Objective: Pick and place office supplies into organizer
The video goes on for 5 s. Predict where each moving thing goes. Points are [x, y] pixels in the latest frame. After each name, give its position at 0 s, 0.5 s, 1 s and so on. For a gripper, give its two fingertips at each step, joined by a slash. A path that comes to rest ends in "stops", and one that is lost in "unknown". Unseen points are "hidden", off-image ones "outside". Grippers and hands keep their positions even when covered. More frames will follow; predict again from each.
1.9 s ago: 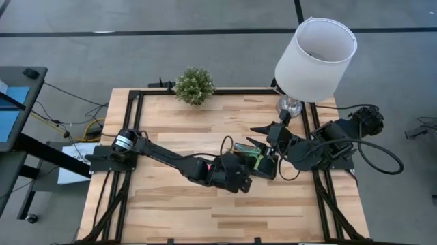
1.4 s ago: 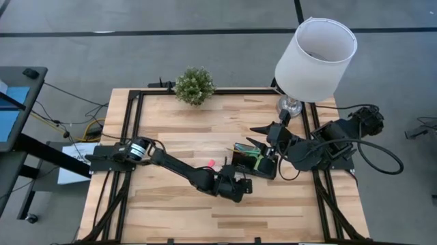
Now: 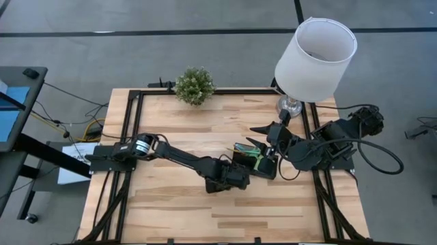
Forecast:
robot's left gripper: [229, 188]/[241, 185] [228, 189]/[244, 185] [227, 191]/[243, 186] [228, 187]/[238, 185] [232, 182]/[242, 180] stops

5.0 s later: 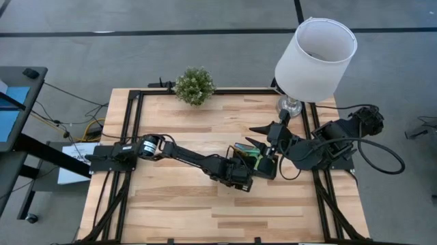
black desk organizer with supplies: [254, 161] [255, 154] [256, 153] stops
robot's left gripper: [230, 182]/[236, 184] [228, 164]/[233, 166] [236, 149]/[241, 152] [240, 149]/[246, 152] [241, 154]/[247, 156] [244, 147]/[251, 151] [241, 148]/[251, 153] [212, 157]/[222, 165] [211, 162]/[219, 168] [187, 168]/[195, 171] [194, 176]/[201, 180]

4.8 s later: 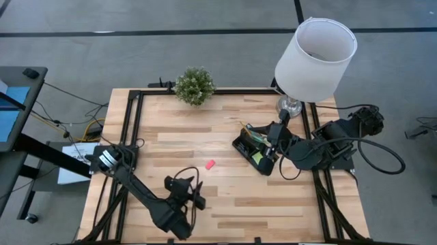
robot's left gripper: [194, 177]/[202, 181] [194, 178]/[202, 182] [191, 178]/[198, 182] [178, 164]/[186, 170] [166, 154]/[172, 158] [204, 167]/[210, 172] [203, 161]/[210, 166] [204, 164]/[210, 169] [212, 169]/[217, 175] [210, 166]/[216, 171] [208, 162]/[214, 167]
robot's right gripper: [245, 137]/[249, 129] [243, 144]/[246, 136] [230, 154]/[232, 147] [232, 164]/[235, 160] [231, 155]/[235, 151] [225, 153]/[228, 148] stops

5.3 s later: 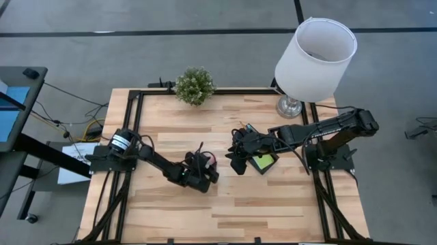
pink eraser: [210, 162] [209, 158] hidden hidden hidden hidden [240, 148] stops
robot's left gripper: [207, 157]/[213, 161] [211, 158]/[212, 158] [232, 153]/[232, 153] [244, 147]/[244, 147] [247, 147]/[247, 147] [243, 144]/[243, 148] [235, 134]/[236, 142] [179, 113]/[183, 121] [160, 134]/[162, 139] [148, 120]/[150, 123] [152, 126]/[154, 128]
robot's right gripper: [226, 156]/[228, 151] [225, 155]/[228, 151] [220, 153]/[223, 149] [215, 138]/[216, 134] [209, 145]/[210, 140] [208, 144]/[209, 140] [240, 150]/[237, 144] [274, 142]/[274, 135] [275, 161]/[271, 154] [285, 146]/[282, 140] [278, 144]/[277, 139]

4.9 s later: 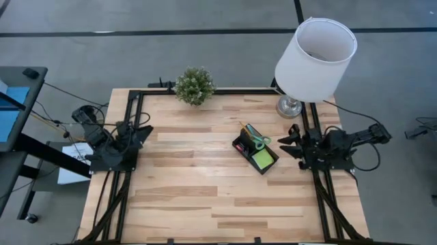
robot's left gripper: [152, 126]/[154, 128] [155, 130]/[157, 134] [161, 141]/[163, 146] [163, 146]/[164, 151] [162, 170]/[158, 178] [167, 162]/[163, 169] [169, 154]/[167, 161] stops

